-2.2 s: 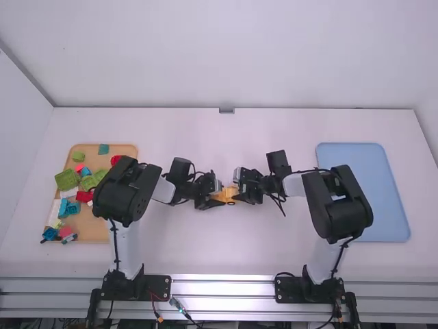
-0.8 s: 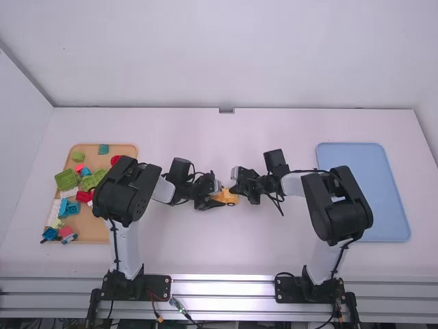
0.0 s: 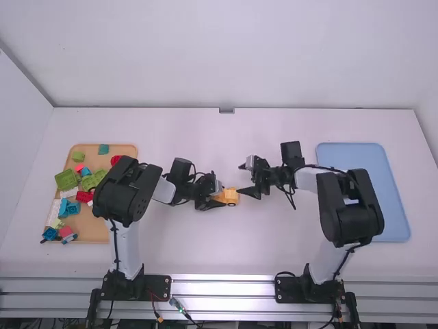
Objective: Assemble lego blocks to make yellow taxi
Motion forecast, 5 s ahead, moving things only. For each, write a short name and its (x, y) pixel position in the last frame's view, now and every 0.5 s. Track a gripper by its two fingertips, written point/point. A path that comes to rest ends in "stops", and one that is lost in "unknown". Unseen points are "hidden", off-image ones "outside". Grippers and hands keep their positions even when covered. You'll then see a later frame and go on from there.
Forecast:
robot's left gripper: (223, 189)/(224, 204) (222, 184)/(225, 209) (185, 166)/(198, 188) (114, 180)/(141, 173) (107, 183)/(125, 176) (109, 187)/(124, 182) (111, 193)/(125, 188) (114, 192)/(126, 187) (118, 190)/(124, 187) (114, 192)/(118, 191) (153, 140)/(158, 142)
robot's right gripper: (236, 191)/(238, 172) (245, 170)/(255, 147) (239, 166)/(249, 142) (237, 160)/(248, 136) (236, 158)/(249, 135) (236, 158)/(249, 135) (236, 156)/(249, 133) (236, 156)/(249, 134) (236, 156)/(249, 134) (237, 150)/(252, 130) (237, 138)/(252, 128)

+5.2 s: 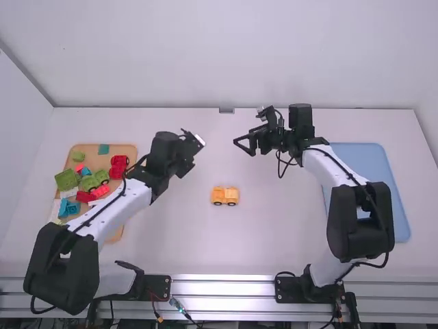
robot's left gripper: (187, 148)/(191, 152) (206, 155)/(208, 160) (211, 155)/(214, 159) (214, 156)/(216, 160) (219, 156)/(221, 160) (219, 154)/(222, 159) (213, 149)/(228, 171) (212, 144)/(220, 167) (220, 154)/(222, 178) (223, 157)/(225, 173) (223, 161)/(224, 168)
robot's right gripper: (233, 143)/(247, 133) (227, 155)/(233, 145) (223, 155)/(229, 148) (217, 156)/(224, 151) (217, 156)/(223, 152) (218, 156)/(221, 154) (220, 153)/(223, 151) (226, 159)/(228, 154) (225, 163)/(225, 156) (223, 164)/(222, 157) (222, 164)/(221, 157)

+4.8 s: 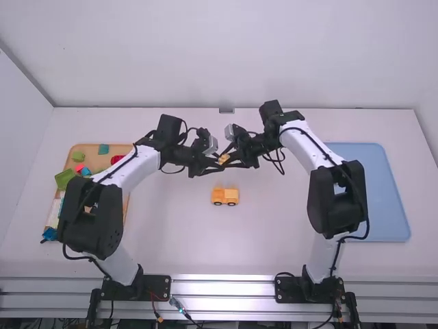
small yellow curved block: (224, 160) (220, 165) (203, 185) (194, 199) stops
robot's left gripper: (223, 161)/(224, 168) (220, 164)/(221, 170) (198, 183)/(198, 190) (190, 196)/(190, 202) (190, 189)/(191, 209) (187, 175)/(191, 200) (185, 180)/(189, 204) (186, 184)/(193, 208) (189, 185)/(193, 205) (193, 191)/(196, 205) (193, 195)/(194, 202)
robot's right gripper: (223, 164)/(222, 157) (224, 172)/(221, 147) (244, 159)/(248, 139) (240, 160)/(244, 140) stops

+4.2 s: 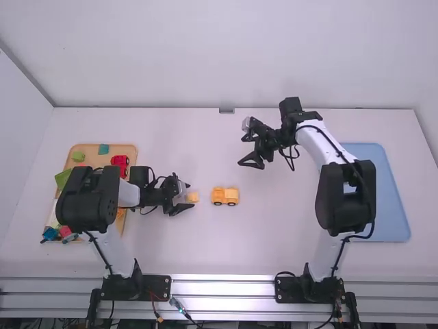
small yellow curved block: (192, 197) (193, 197) (193, 196) (194, 193) (197, 189) (204, 189) (215, 192) (219, 193) stops
robot's left gripper: (191, 187)/(195, 205) (193, 193)/(195, 203) (193, 193)/(194, 200) (194, 191)/(196, 198) (196, 184)/(197, 192) (206, 186)/(206, 194) (217, 191)/(217, 198) stops
robot's right gripper: (239, 163)/(242, 140) (239, 163)/(241, 140) (238, 161)/(241, 138) (231, 159)/(238, 133) (237, 192)/(244, 167) (228, 207)/(230, 182) (225, 206)/(227, 184) (226, 202)/(227, 187) stops

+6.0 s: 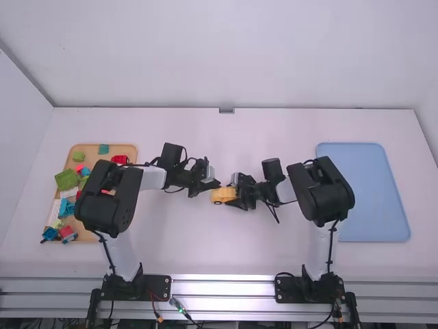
robot's left gripper: (220, 184)/(220, 187) (226, 193)/(226, 193) (223, 191)/(223, 191) (221, 191)/(221, 191) (221, 191)/(221, 191) (210, 167)/(210, 167) (187, 143)/(197, 165) (163, 160)/(183, 161) (116, 188)/(140, 171) (109, 207)/(129, 187) (95, 217)/(115, 194)
robot's right gripper: (225, 202)/(227, 187) (225, 202)/(227, 188) (225, 202)/(227, 188) (226, 202)/(227, 188) (226, 202)/(228, 187) (226, 202)/(227, 187) (227, 203)/(232, 181) (244, 198)/(254, 173) (247, 176)/(260, 151) (247, 172)/(260, 147) (246, 168)/(260, 143)

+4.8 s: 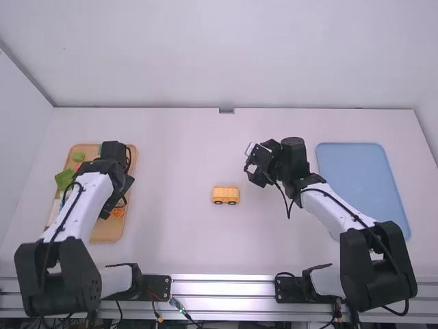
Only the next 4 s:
orange-yellow lego block: (115, 210) (115, 210) (115, 210) (115, 210) (115, 210) (115, 210) hidden (179, 145) (199, 146)
robot's left gripper: (100, 212)/(119, 188) (99, 217)/(116, 199) (109, 219)/(121, 208) (113, 217)/(123, 207) (113, 218)/(124, 208) (117, 216)/(123, 210) (116, 208)/(122, 202) (166, 149)/(172, 150) (209, 147)/(211, 152)
robot's right gripper: (247, 170)/(260, 145) (246, 169)/(260, 144) (246, 169)/(260, 144) (246, 167)/(261, 143) (244, 166)/(259, 141) (244, 166)/(259, 141) (239, 160)/(256, 137) (225, 147)/(235, 127) (219, 151)/(215, 134)

